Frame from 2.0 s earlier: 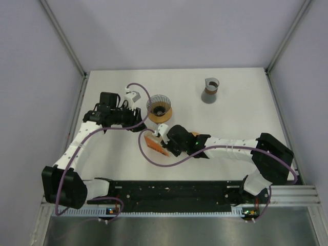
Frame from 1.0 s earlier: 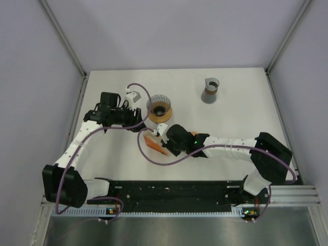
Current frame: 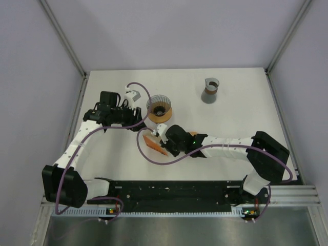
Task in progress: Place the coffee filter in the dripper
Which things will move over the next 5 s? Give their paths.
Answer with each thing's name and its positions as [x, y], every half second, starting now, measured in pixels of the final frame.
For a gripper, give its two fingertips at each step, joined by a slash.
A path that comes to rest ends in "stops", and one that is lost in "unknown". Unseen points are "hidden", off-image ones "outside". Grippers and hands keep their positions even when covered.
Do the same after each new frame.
robot's left gripper: [140, 124]/[147, 127] [140, 124]/[147, 127] [140, 124]/[147, 127] [140, 124]/[147, 127] [140, 124]/[147, 127] [140, 124]/[147, 127] [140, 124]/[147, 127] [140, 124]/[146, 127] [139, 123]/[146, 126] [137, 116]/[145, 122] [146, 116]/[152, 128]
robot's right gripper: [167, 149]/[168, 148] [167, 149]/[167, 149] [165, 151]/[166, 149] [165, 148]/[166, 148] [167, 147]/[167, 147] [173, 150]/[173, 150] [166, 153]/[170, 147] [165, 149]/[165, 149] [170, 147]/[171, 147] [178, 143]/[178, 143] [176, 132]/[176, 132]

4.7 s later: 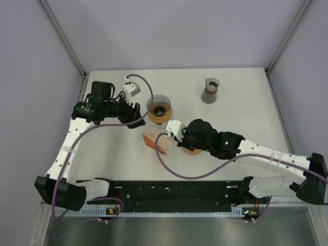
white paper coffee filter: [162, 136] [162, 134] [162, 133] [162, 132] [162, 131] [154, 102] [139, 81] [136, 82] [138, 83] [144, 85] [154, 85]
robot's left gripper: [138, 115]/[146, 123] [149, 116]/[155, 129] [153, 121]/[156, 131] [152, 126]/[155, 133] [156, 132]/[156, 132] [145, 99]/[145, 99] [132, 82]/[132, 82] [129, 85]/[129, 85] [128, 84]/[128, 84] [131, 85]/[131, 85] [130, 82]/[146, 89]
robot's right gripper: [179, 139]/[179, 138] [172, 133]/[172, 133] [172, 134]/[172, 134] [172, 134]/[172, 134] [173, 132]/[173, 131] [165, 110]/[183, 96] [150, 80]/[166, 80] [134, 78]/[144, 80] [133, 85]/[142, 87] [143, 87]/[144, 87] [160, 81]/[161, 81]

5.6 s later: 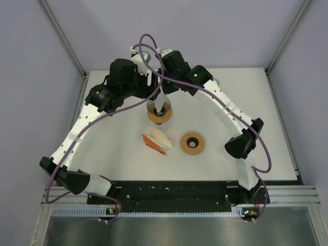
robot's left gripper: [144, 86]/[159, 90] [153, 90]/[155, 91] [149, 97]/[149, 97] [152, 96]/[152, 96] [151, 99]/[151, 99] [151, 101]/[151, 101] [152, 102]/[152, 102] [149, 99]/[155, 99] [136, 94]/[146, 93] [138, 103]/[146, 100] [142, 104]/[148, 101]
robot's right gripper: [163, 88]/[164, 88] [163, 93]/[163, 93] [160, 97]/[165, 95] [165, 97]/[165, 97] [164, 97]/[167, 96] [166, 88]/[170, 86] [161, 96]/[161, 96] [161, 103]/[161, 103] [160, 104]/[160, 104] [159, 111]/[159, 111] [159, 112]/[159, 112]

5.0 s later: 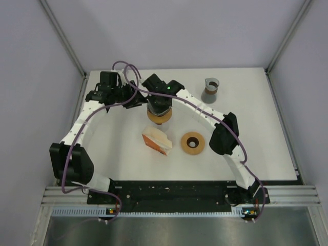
white paper coffee filter: [159, 106] [158, 105] [157, 104] [157, 104] [157, 103] [157, 102] [157, 101] [157, 101] [156, 101] [152, 97] [147, 87]
ribbed dripper with wooden collar and glass server: [159, 111] [159, 110] [158, 110] [158, 110] [158, 110] [158, 110] [158, 110] [158, 110] [157, 109] [153, 105] [148, 96]
robot's left gripper: [142, 104]/[148, 101] [142, 104]/[148, 101] [140, 102]/[147, 99] [144, 102]/[147, 101] [144, 102]/[146, 101] [141, 102]/[146, 100] [132, 95]/[141, 94] [122, 110]/[133, 112] [118, 110]/[129, 113] [118, 108]/[129, 110] [116, 108]/[128, 111]
robot's right gripper: [159, 113]/[159, 112] [158, 112]/[158, 112] [157, 111]/[157, 111] [157, 110]/[157, 110] [158, 99]/[158, 99] [174, 103]/[174, 102] [181, 125]/[181, 125] [172, 127]/[172, 127] [167, 131]/[167, 131] [155, 124]/[155, 124] [147, 115]/[147, 115]

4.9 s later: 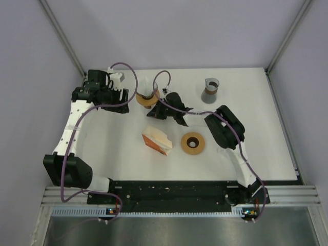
grey glass carafe with brown band: [210, 91] [210, 91] [210, 91] [210, 92] [204, 97] [190, 108] [186, 113] stops
robot's right gripper: [147, 115]/[147, 115] [160, 116]/[161, 116] [200, 89]/[212, 91] [213, 84]/[222, 85] [217, 86]/[217, 86] [194, 101]/[194, 101] [189, 107]/[195, 105] [201, 108]/[214, 106] [201, 136]/[214, 135] [196, 142]/[206, 141] [196, 145]/[201, 144]

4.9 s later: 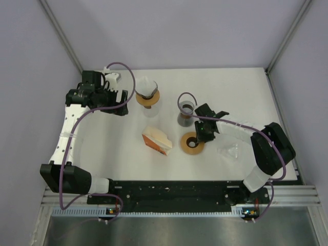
wooden ring holder: [193, 143] [183, 125] [182, 98] [186, 105] [186, 106] [187, 106] [193, 108] stops
robot's left gripper: [111, 108]/[127, 112] [111, 108]/[127, 112] [111, 110]/[127, 113] [111, 111]/[127, 114] [111, 111]/[127, 114] [112, 111]/[128, 114] [113, 111]/[129, 114] [115, 111]/[130, 114] [116, 111]/[131, 114] [116, 111]/[131, 114] [116, 98]/[130, 102]
robot's right gripper: [198, 142]/[202, 142] [188, 133]/[192, 131] [188, 96]/[194, 94] [192, 103]/[197, 101] [192, 104]/[197, 102] [190, 104]/[201, 101] [216, 111]/[231, 110] [229, 132]/[244, 137] [228, 148]/[237, 153] [228, 143]/[228, 143] [227, 101]/[227, 101]

